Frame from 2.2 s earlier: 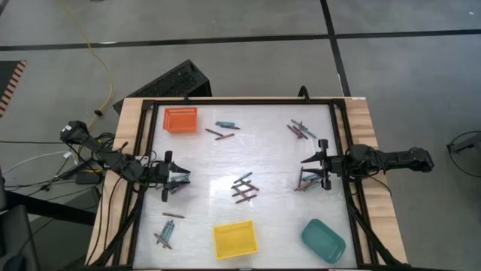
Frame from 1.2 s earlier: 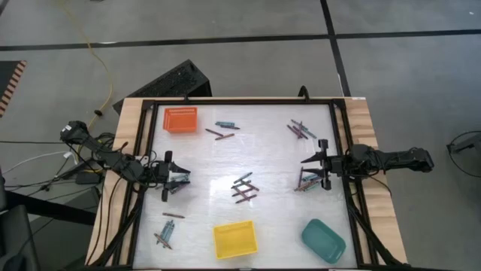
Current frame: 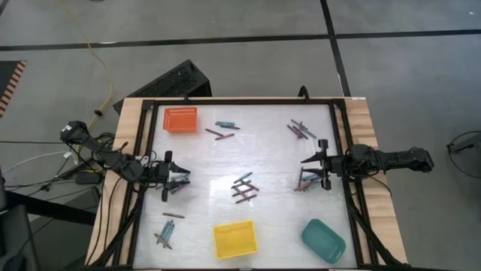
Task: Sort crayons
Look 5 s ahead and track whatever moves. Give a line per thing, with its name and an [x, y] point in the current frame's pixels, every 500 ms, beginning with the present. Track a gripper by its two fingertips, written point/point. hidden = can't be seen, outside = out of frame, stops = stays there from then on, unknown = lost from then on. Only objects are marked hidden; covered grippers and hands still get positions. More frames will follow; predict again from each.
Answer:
right gripper: [301, 162]/[301, 170] [301, 162]/[301, 170] [301, 162]/[301, 170] [301, 162]/[301, 170] [301, 162]/[301, 170] [301, 162]/[301, 170] [301, 162]/[301, 170] [301, 162]/[301, 170] [301, 161]/[301, 169] [301, 160]/[301, 169] [309, 153]/[310, 161]

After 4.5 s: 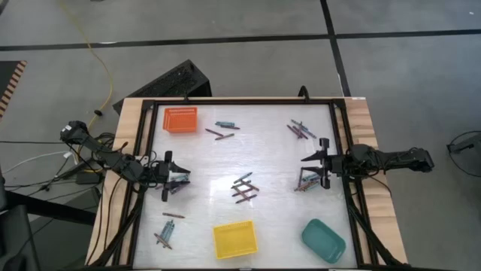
right gripper: [301, 160]/[301, 169] [309, 153]/[310, 161] [295, 148]/[296, 157] [267, 144]/[268, 154] [238, 139]/[239, 152] [221, 134]/[221, 147] [224, 133]/[224, 145] [226, 129]/[227, 140] [227, 133]/[228, 140] [227, 136]/[227, 139] [228, 140]/[228, 143]

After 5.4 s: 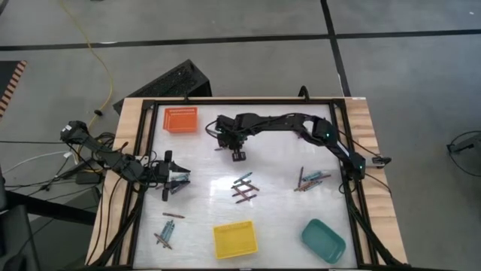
brown crayon: [224, 148] [220, 159] [223, 167] hidden [224, 235] [226, 243] [229, 242] [232, 240] hidden hidden hidden
right gripper: [227, 145]/[228, 148] [223, 157]/[224, 160] [226, 170]/[227, 173] [228, 201]/[229, 204] [227, 233]/[228, 236] [229, 241]/[230, 244] [232, 240]/[233, 243] [235, 238]/[235, 241] [234, 236]/[236, 244] [234, 231]/[235, 242] [238, 212]/[240, 224]

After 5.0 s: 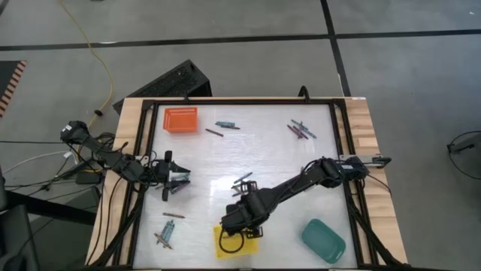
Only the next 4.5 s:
brown crayon: [301, 177] [301, 177] [301, 177] [301, 177] [301, 177] [301, 177] [301, 177] [297, 178] [292, 178] [287, 181]
right gripper: [238, 212]/[240, 224] [234, 192]/[235, 204] [229, 179]/[228, 191] [248, 176]/[245, 186] [272, 175]/[269, 183] [297, 174]/[292, 180] [303, 175]/[297, 178] [298, 176]/[295, 177] [293, 176]/[290, 178] [288, 179]/[285, 180]

